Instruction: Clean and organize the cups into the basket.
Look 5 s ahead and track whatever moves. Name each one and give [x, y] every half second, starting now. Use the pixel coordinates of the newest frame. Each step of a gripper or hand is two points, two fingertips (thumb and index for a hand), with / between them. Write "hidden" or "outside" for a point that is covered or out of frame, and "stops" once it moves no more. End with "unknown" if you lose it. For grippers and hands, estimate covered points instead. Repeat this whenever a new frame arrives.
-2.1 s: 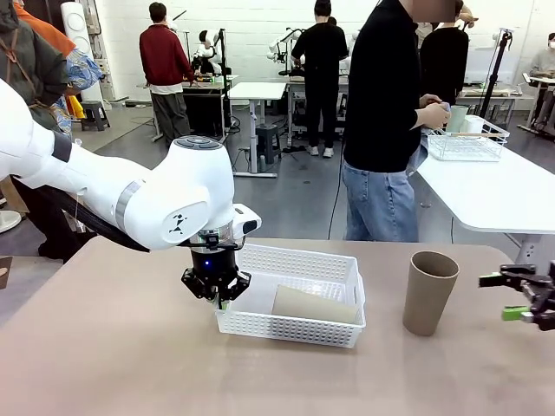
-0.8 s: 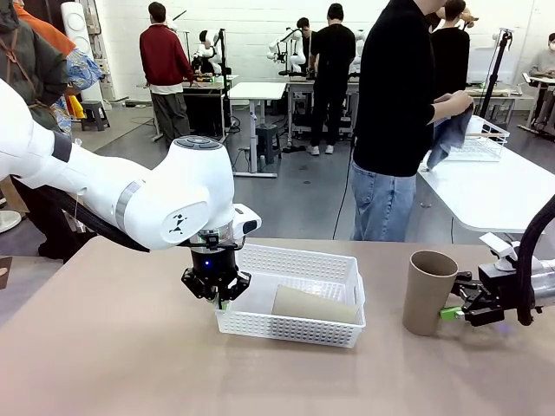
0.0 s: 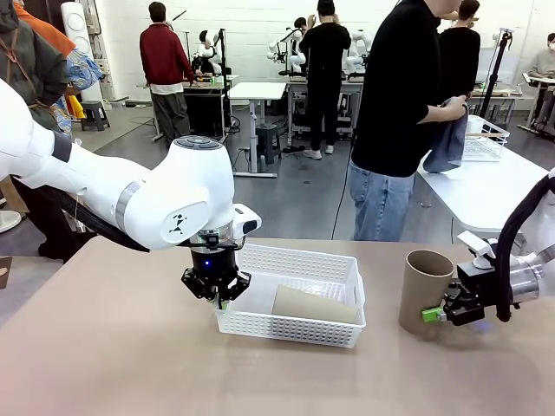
brown cup: [425, 291] [425, 293] [428, 292] [451, 258] [467, 239] [445, 232] [391, 222] [340, 234] [320, 257] [315, 270] [312, 277]
blue towel: [447, 140] [469, 124] [475, 113] [477, 119] [479, 121] [480, 120] [480, 115] hidden [482, 143] [477, 133] [472, 132]
hand on the left: [462, 97]/[466, 106] [469, 78]/[476, 83] [470, 81]/[474, 87] [467, 86]/[472, 91] [468, 87]/[473, 93] [468, 88]/[473, 94] [472, 88]/[477, 94] outside outside [465, 80]/[468, 86] outside
hand on the right: [452, 99]/[460, 101] [460, 81]/[469, 81] [465, 79]/[475, 76] [461, 86]/[472, 82] [463, 84]/[476, 81] [456, 87]/[466, 86] [457, 87]/[467, 87] outside outside outside outside
robot's right gripper: [410, 295]/[426, 318] [408, 310]/[412, 316] [410, 310]/[413, 314] [428, 268]/[444, 288] [442, 255]/[459, 277] [440, 254]/[456, 278] [382, 228]/[388, 251] [343, 248]/[347, 265] [325, 265]/[329, 281] [324, 282]/[330, 299] [323, 275]/[331, 295]

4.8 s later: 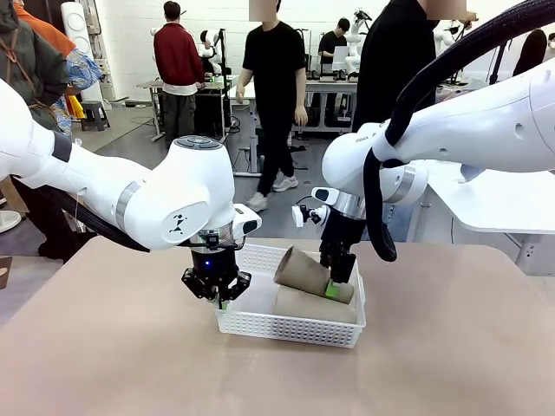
light green cup: hidden hidden hidden hidden [454, 108] [465, 126] [476, 144] [463, 219] [438, 279] [433, 289] [433, 289]
blue towel: [473, 133] [469, 129] [465, 125] [471, 131] [476, 141] [471, 146] [466, 151] [464, 152] [463, 153] [459, 144] [448, 135]
hand on the left: outside outside [456, 84]/[462, 89] [472, 85]/[479, 91] [490, 91]/[498, 98] [494, 105]/[504, 114] [498, 119]/[510, 129] [479, 184]/[474, 203] [458, 241]/[436, 260] [471, 205]/[467, 219] [473, 148]/[482, 156]
hand on the right: outside outside outside outside [443, 99]/[450, 105] [456, 103]/[464, 107] [468, 107]/[477, 109] [474, 114]/[483, 121] [475, 115]/[484, 124] [466, 107]/[476, 113] [451, 98]/[460, 102]
robot's right gripper: [322, 279]/[329, 297] [323, 273]/[331, 292] [347, 225]/[361, 252] [495, 219]/[521, 257] [511, 248]/[532, 279] [507, 249]/[527, 280] [508, 249]/[528, 280] [508, 249]/[528, 280] [508, 249]/[528, 280] [507, 250]/[528, 280] [481, 271]/[502, 301]

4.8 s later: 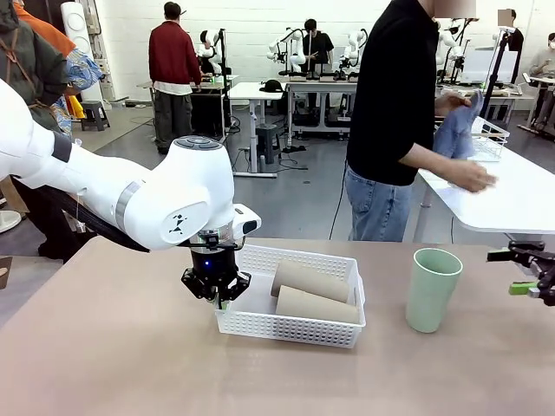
light green cup: [433, 289] [433, 289] [433, 289] [433, 289] [434, 292] [439, 294] [461, 270] [493, 227] [502, 215] [458, 213] [379, 220]
blue towel: [456, 137] [436, 133] [428, 133] [432, 138] [446, 146] [464, 148] [475, 138] [481, 146] [494, 175] [498, 185] [505, 187]
hand on the left: [485, 171]/[495, 180] [456, 113]/[462, 119] [446, 103]/[451, 108] [453, 103]/[458, 109] [475, 99]/[481, 106] [497, 90]/[503, 95] [519, 80]/[526, 85] [539, 105]/[544, 112] [543, 153]/[547, 162] [522, 173]/[529, 182] [508, 184]/[509, 194]
hand on the right: [460, 101]/[471, 105] [437, 95]/[445, 98] [429, 95]/[437, 97] [435, 97]/[443, 100] [455, 99]/[463, 103] [463, 102]/[471, 106] [462, 98]/[471, 100] [482, 101]/[492, 104] [508, 120]/[517, 127] outside outside
robot's right gripper: [492, 261]/[513, 291] [467, 284]/[487, 312] [447, 291]/[466, 319] [432, 292]/[451, 320] [419, 295]/[437, 320] [422, 304]/[438, 324] [436, 281]/[455, 304] [478, 222]/[498, 248] [479, 224]/[498, 249] [455, 219]/[471, 249] [392, 226]/[404, 251]

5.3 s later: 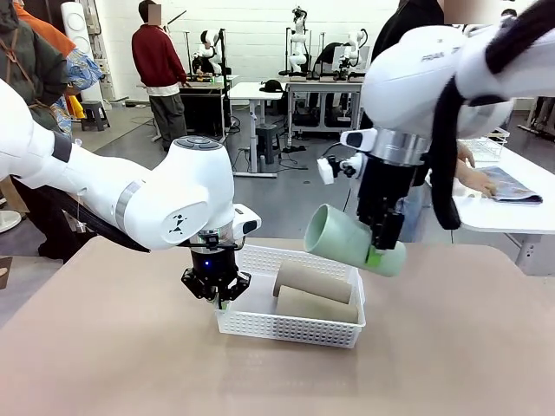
light green cup: [353, 241] [338, 244] [321, 246] [319, 258] [321, 270] [322, 278] [321, 277] stops
hand on the left: [493, 185]/[492, 196] [493, 185]/[492, 197] [500, 176]/[500, 190] [521, 178]/[526, 187] [526, 183]/[538, 194] [521, 182]/[537, 194] [477, 193]/[482, 202] [416, 218]/[407, 226] [416, 211]/[405, 219] [416, 218]/[405, 224] [417, 224]/[417, 230]
hand on the right: [466, 159]/[474, 166] [469, 157]/[481, 161] [484, 146]/[499, 149] outside outside outside [487, 166]/[502, 170] outside outside outside outside
robot's right gripper: [366, 245]/[376, 265] [347, 247]/[355, 264] [331, 253]/[336, 269] [328, 262]/[334, 280] [331, 279]/[338, 297] [331, 276]/[340, 297] [330, 269]/[339, 290] [400, 188]/[415, 217] [520, 249]/[549, 282] [507, 262]/[530, 291] [512, 263]/[536, 292]

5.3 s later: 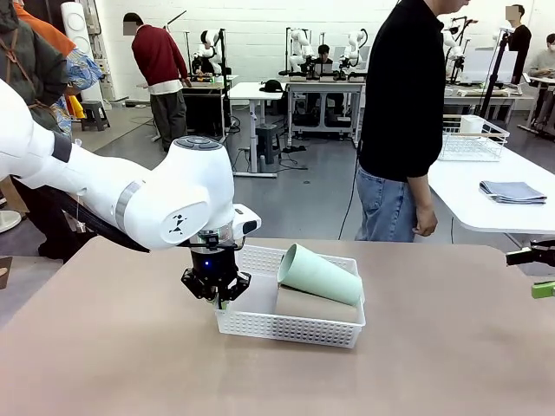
brown cup: [316, 309] [314, 309] [285, 306] [231, 302] [206, 301] [198, 298] [171, 285] [145, 279] [127, 290] [110, 295] [105, 298]
light green cup: [317, 276] [316, 276] [291, 274] [242, 271] [218, 270] [211, 267] [184, 254] [158, 248] [142, 259] [124, 264] [117, 266]
white plastic basket: [292, 296] [291, 297] [264, 294] [212, 289] [188, 288] [180, 285] [150, 273] [122, 266] [105, 277] [88, 284] [84, 289]
robot's left gripper: [223, 311]/[221, 311] [223, 311]/[221, 311] [209, 308]/[206, 307] [134, 295]/[132, 295] [117, 295]/[115, 294] [111, 293]/[109, 293] [71, 275]/[68, 275] [51, 277]/[49, 277] [30, 285]/[27, 285] [8, 295]/[5, 295] [14, 295]/outside
robot's right gripper: [512, 263]/[536, 292] [512, 263]/[536, 292] [531, 273]/[553, 292] outside outside outside outside outside stops

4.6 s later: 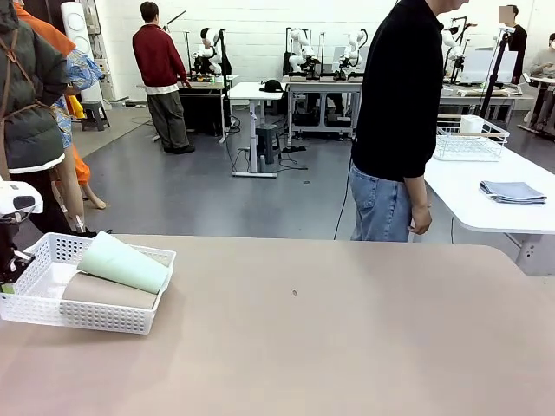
light green cup: [121, 264] [115, 266] [112, 269] stops
robot's left gripper: [7, 296]/[4, 296] [28, 291]/outside [23, 291]/outside [28, 288]/outside [23, 277]/outside [30, 221]/outside [76, 253]/[17, 252] [70, 244]/[10, 244] [47, 216]/outside outside outside

